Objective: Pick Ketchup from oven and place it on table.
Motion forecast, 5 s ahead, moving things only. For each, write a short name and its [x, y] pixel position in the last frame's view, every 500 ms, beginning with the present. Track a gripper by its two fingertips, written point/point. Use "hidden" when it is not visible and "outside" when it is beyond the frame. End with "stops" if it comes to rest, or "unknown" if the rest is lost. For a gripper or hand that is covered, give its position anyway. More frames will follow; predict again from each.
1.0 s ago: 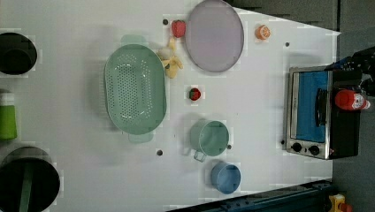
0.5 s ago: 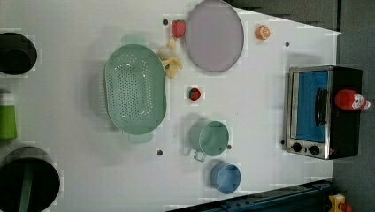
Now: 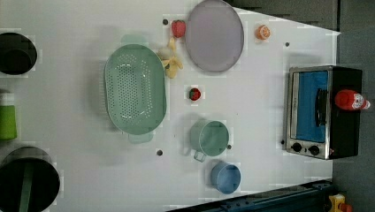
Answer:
red ketchup bottle: [352, 100] [352, 100] [352, 100] [352, 101] [352, 102] [358, 100] [369, 95] [351, 95] [314, 98] [276, 101] [255, 103]
black robot gripper: outside outside outside [359, 88]/[359, 112] [356, 91]/[357, 112] outside outside outside outside [258, 101]/[271, 116] [249, 100]/[260, 116]

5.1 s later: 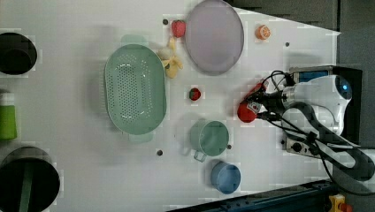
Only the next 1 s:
red ketchup bottle: [251, 104] [245, 105] [241, 97]
black robot gripper: [246, 100]/[257, 116] [241, 97]/[255, 115] [281, 70]/[295, 92]

